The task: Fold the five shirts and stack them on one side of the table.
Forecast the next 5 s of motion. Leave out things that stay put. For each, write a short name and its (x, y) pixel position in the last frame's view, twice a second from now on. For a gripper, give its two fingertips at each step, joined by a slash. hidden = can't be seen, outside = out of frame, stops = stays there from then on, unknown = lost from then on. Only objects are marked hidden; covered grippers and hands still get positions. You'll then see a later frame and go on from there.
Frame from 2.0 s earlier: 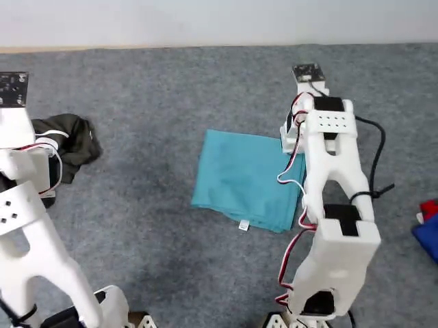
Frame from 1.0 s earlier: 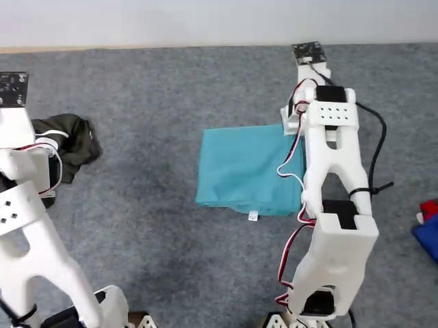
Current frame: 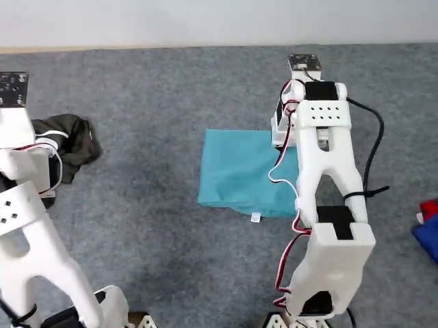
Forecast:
teal folded shirt: (253, 172) (253, 172) (253, 172) (277, 166) (295, 160) (303, 154) stops
right gripper: (280, 148)/(313, 145) (274, 172)/(308, 168) (273, 171)/(296, 167) (297, 157)/(311, 151) (313, 146)/(323, 139) (323, 137)/(337, 127) (322, 130)/(349, 130) (313, 124)/(356, 143) (303, 142)/(342, 162) (293, 160)/(327, 181) (292, 163)/(318, 179)

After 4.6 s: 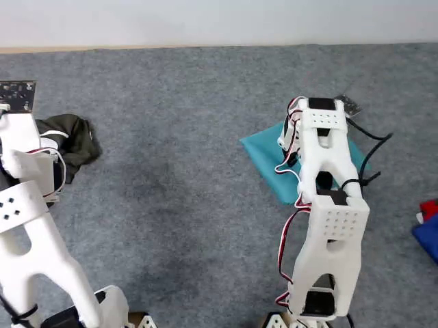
teal folded shirt: (305, 152) (306, 153) (306, 154) (342, 158) (402, 172) (433, 193) (434, 226) (433, 233) (432, 235) (432, 235) hidden
right gripper: (291, 163)/(324, 184) (293, 163)/(316, 178) (294, 163)/(307, 172) (343, 164)/(354, 171) (415, 169)/(424, 176) outside outside outside outside outside outside

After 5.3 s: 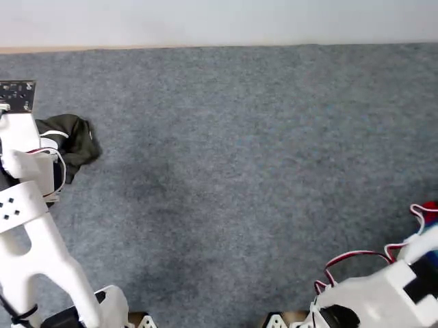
dark olive shirt with white print: (50, 156) (50, 156) (50, 156) (50, 156) (50, 156) (50, 156) (50, 156) (50, 156) (50, 155) (80, 155) (153, 169)
left gripper: (51, 195)/(36, 191) (51, 195)/(36, 191) (51, 195)/(36, 191) (51, 195)/(36, 191) (51, 195)/(36, 191) (52, 194)/(33, 187) (47, 191)/(22, 181) (37, 187)/(9, 176) (33, 182)/(15, 175) (70, 173)/(63, 170) (168, 173)/(160, 167)
right gripper: outside outside outside outside outside outside (410, 192)/(430, 203) (396, 212)/(414, 219) (390, 221)/(404, 227) (387, 226)/(400, 231) (387, 226)/(400, 232)

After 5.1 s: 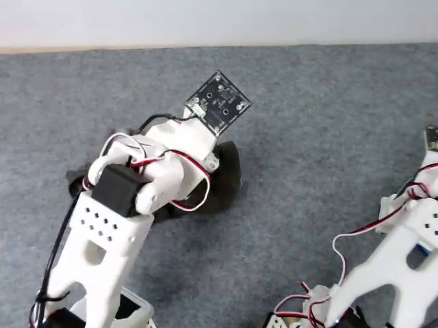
dark olive shirt with white print: (163, 181) (174, 196) (172, 195) (171, 195) (171, 195) (171, 195) (170, 193) (170, 191) (166, 188) stops
left gripper: (183, 179)/(176, 172) (203, 128)/(161, 123) (135, 159)/(97, 151) (89, 188)/(58, 179) (76, 198)/(49, 188) (75, 196)/(49, 187) (72, 197)/(47, 188) (71, 197)/(47, 188) (90, 208)/(62, 193) (103, 237)/(79, 210) (106, 235)/(90, 217)
right gripper: (387, 226)/(400, 232) (387, 226)/(400, 232) (352, 216)/(369, 219) (292, 224)/(318, 213) (256, 236)/(288, 213) (250, 235)/(272, 218) (255, 223)/(261, 218) (257, 198)/(264, 193) (264, 182)/(270, 177) stops

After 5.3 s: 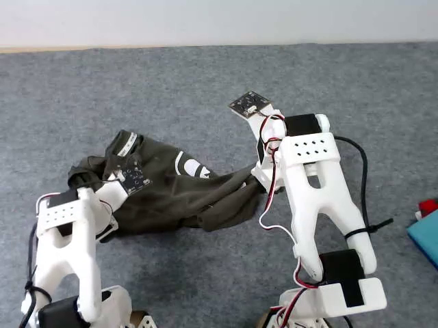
dark olive shirt with white print: (166, 187) (166, 187) (173, 181) (171, 185) (171, 185) (171, 185) (171, 185) (171, 185) (170, 185) (170, 185) (169, 161)
left gripper: (107, 233)/(97, 222) (107, 230)/(102, 225) (100, 193)/(95, 188) (108, 189)/(93, 175) (111, 200)/(91, 180) (113, 214)/(87, 188) (111, 221)/(89, 198) (105, 218)/(99, 210) (102, 193)/(95, 186) (99, 168)/(92, 163) (52, 115)/(44, 112)
right gripper: (264, 182)/(270, 177) (264, 182)/(270, 177) (279, 172)/(285, 167) (281, 171)/(287, 166) (282, 172)/(288, 167) (282, 172)/(288, 168) (282, 173)/(288, 168) (282, 173)/(288, 168) (293, 164)/(299, 159) (303, 156)/(309, 150) (342, 110)/(349, 106)

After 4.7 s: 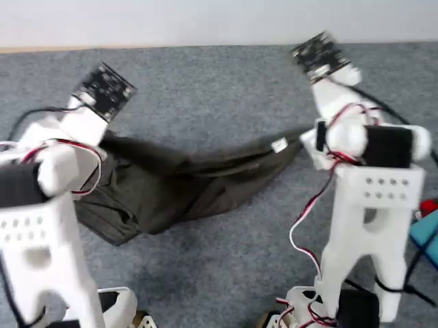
dark olive shirt with white print: (170, 182) (168, 147) (182, 176) (210, 211) (216, 230) (208, 219) (200, 197) (203, 172) (205, 147) (205, 135) (207, 156)
left gripper: (94, 141)/(88, 135) (24, 97)/(16, 97) (3, 138)/(0, 138) (0, 225)/(0, 227) (2, 219)/(0, 221) (42, 172)/(38, 173) (89, 127)/(82, 127) (96, 92)/(89, 91) (103, 56)/(96, 55) (102, 39)/(95, 37) (117, 98)/(111, 93)
right gripper: (312, 141)/(318, 136) (361, 89)/(370, 85) (416, 90)/(426, 87) (432, 148)/(437, 147) (427, 151)/(436, 150) (376, 137)/(384, 134) (314, 123)/(320, 118) (308, 87)/(314, 82) (302, 51)/(308, 46) (296, 37)/(302, 32) (299, 76)/(305, 71)

